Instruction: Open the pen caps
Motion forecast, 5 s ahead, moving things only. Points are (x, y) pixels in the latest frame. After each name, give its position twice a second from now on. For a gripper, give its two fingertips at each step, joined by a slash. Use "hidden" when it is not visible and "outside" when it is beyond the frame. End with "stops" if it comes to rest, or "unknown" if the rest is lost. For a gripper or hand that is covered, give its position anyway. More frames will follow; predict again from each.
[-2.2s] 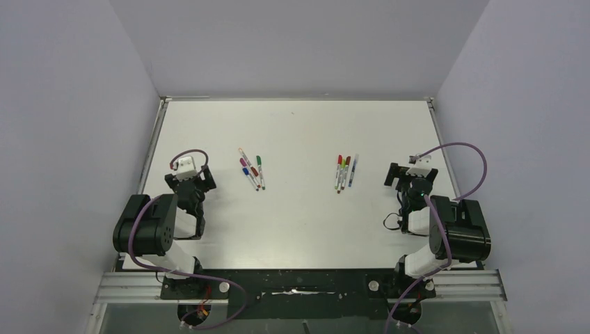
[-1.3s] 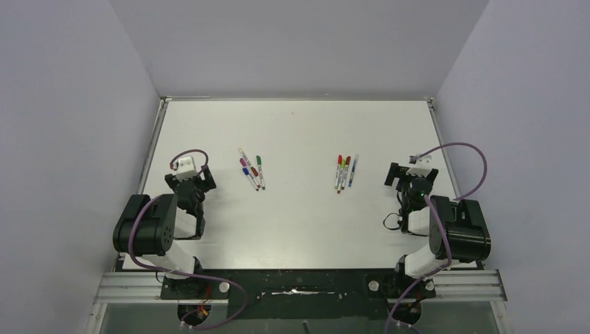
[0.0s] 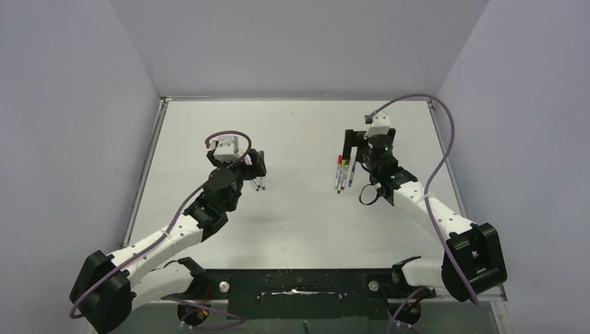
blue pen: (353, 172) (353, 172) (353, 172) (353, 172) (353, 172) (353, 172) (353, 172) (354, 172) (355, 173) (356, 165) (336, 166)
clear pen cap: (356, 159) hidden hidden hidden hidden hidden hidden hidden hidden hidden (331, 150)
left gripper: (213, 153)/(257, 150) (234, 164)/(267, 168) (247, 170)/(273, 177) (251, 170)/(275, 174) (252, 170)/(276, 174) (254, 171)/(278, 175) (254, 171)/(279, 176) (255, 171)/(279, 177) (255, 172)/(280, 178) (259, 173)/(284, 180) (265, 175)/(287, 186)
right gripper: (348, 131)/(393, 129) (344, 133)/(380, 134) (348, 152)/(376, 155) (352, 157)/(379, 160) (352, 156)/(378, 159) (349, 162)/(368, 164) (349, 164)/(365, 166) (349, 165)/(362, 167) (350, 167)/(360, 168) (354, 161)/(359, 161) (334, 164)/(338, 165)

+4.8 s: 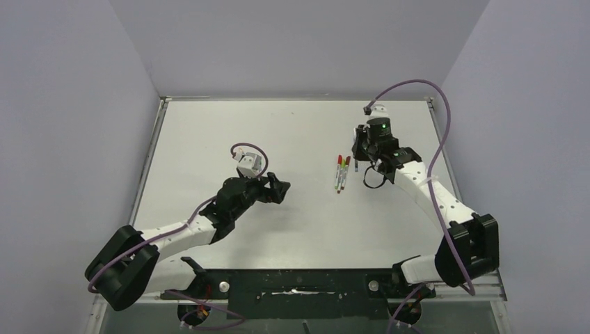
blue pen: (356, 152) (315, 180) (299, 193) (297, 187) (294, 187) (285, 193) (282, 195) (281, 196) stops
clear pen cap: (355, 135) (305, 166) (287, 179) (285, 172) (281, 172) (271, 180) (267, 182) (266, 184) (267, 182) (268, 182) hidden
left gripper: (266, 174)/(289, 185) (264, 176)/(284, 187) (271, 180)/(286, 193) (267, 180)/(279, 201) (269, 182)/(284, 198) (262, 178)/(276, 188) (263, 179)/(273, 185) (268, 181)/(273, 185) (270, 181)/(273, 184) (270, 180)/(273, 183) (261, 178)/(264, 180)
right gripper: (353, 149)/(359, 149) (313, 178)/(315, 182) (299, 191)/(299, 195) (296, 185)/(297, 191) (292, 186)/(293, 190) (283, 192)/(284, 196) (279, 193)/(280, 198) (277, 195)/(279, 199) stops

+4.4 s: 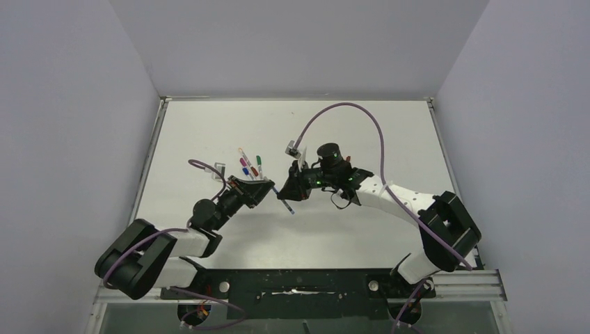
blue pen: (280, 197) (280, 199) (280, 201) (282, 204) (290, 208) (325, 180) (373, 157) (375, 165) (373, 170) stops
left gripper: (271, 181)/(275, 184) (262, 178)/(265, 181) (254, 175)/(256, 178) (249, 174)/(251, 177) (257, 177)/(259, 180) (263, 179)/(265, 181) (267, 179)/(268, 182) (267, 179)/(270, 182) (268, 180)/(270, 182) (268, 178)/(271, 181) (288, 157)/(291, 160)
right gripper: (277, 194)/(278, 198) (275, 196)/(276, 200) (273, 198)/(274, 202) (274, 200)/(275, 205) (281, 205)/(282, 209) (319, 177)/(322, 179) (370, 154)/(376, 154) (372, 162)/(377, 162) (370, 166)/(376, 166) (366, 164)/(383, 166) (360, 158)/(384, 160)

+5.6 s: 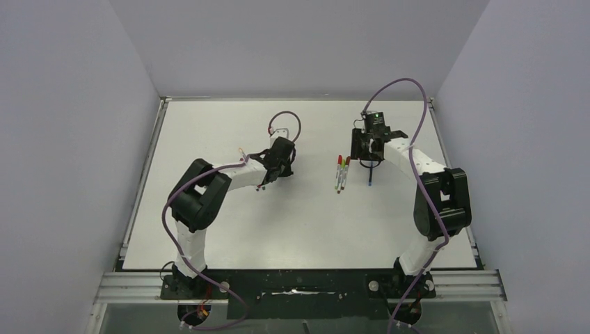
left gripper: (285, 170)/(289, 171) (283, 170)/(291, 171) (275, 170)/(291, 172) (255, 163)/(282, 165) (242, 155)/(273, 154) stops
right gripper: (354, 157)/(380, 159) (352, 158)/(379, 159) (351, 158)/(378, 159) (349, 159)/(374, 160) (349, 167)/(366, 168) (346, 168)/(363, 169) (344, 169)/(360, 170) (342, 170)/(355, 170) (343, 171)/(351, 171) (347, 173)/(353, 173) (349, 173)/(355, 173)

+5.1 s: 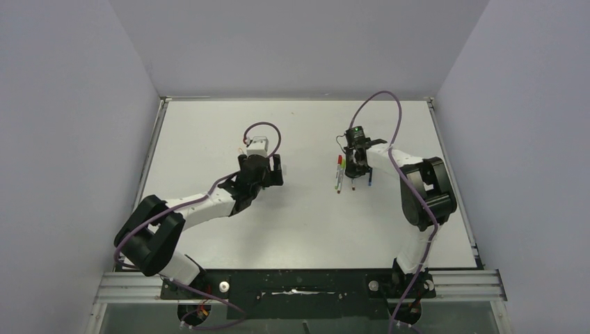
white marker with brown end: (352, 173) (347, 165) (327, 166) (307, 173) (295, 185) stops
brown marker cap: hidden hidden (321, 150) (300, 157) (286, 170) stops
left gripper: (242, 156)/(277, 155) (254, 159)/(281, 163) (268, 164)/(285, 174) (275, 170)/(287, 173) (277, 170)/(286, 173) (280, 170)/(285, 173) (281, 171)/(285, 174) stops
right gripper: (349, 173)/(355, 173) (345, 165)/(350, 167) (325, 167)/(328, 171) (305, 174)/(308, 179) (293, 186)/(296, 190) (286, 189)/(289, 194) stops

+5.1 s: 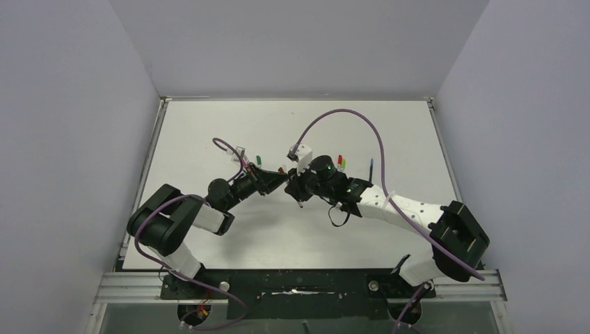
white marker with brown end: (291, 188) (287, 193) (284, 199) (288, 225) (294, 230) hidden hidden (366, 167) stops
brown marker cap: (282, 172) (279, 176) (277, 182) (266, 173) (262, 169) (262, 169) (262, 169) (262, 169) (262, 169) (263, 168) (266, 165)
left gripper: (284, 173)/(289, 175) (281, 177)/(285, 180) (278, 183)/(282, 186) (270, 173)/(274, 177) (266, 168)/(270, 172) stops
right gripper: (286, 188)/(290, 193) (282, 193)/(286, 198) (278, 198)/(283, 203) (283, 223)/(288, 227) (308, 204)/(313, 205) (353, 162)/(358, 162) (359, 163)/(365, 163) (364, 164)/(369, 164) (362, 166)/(369, 166) (357, 165)/(371, 165) (343, 158)/(369, 158)

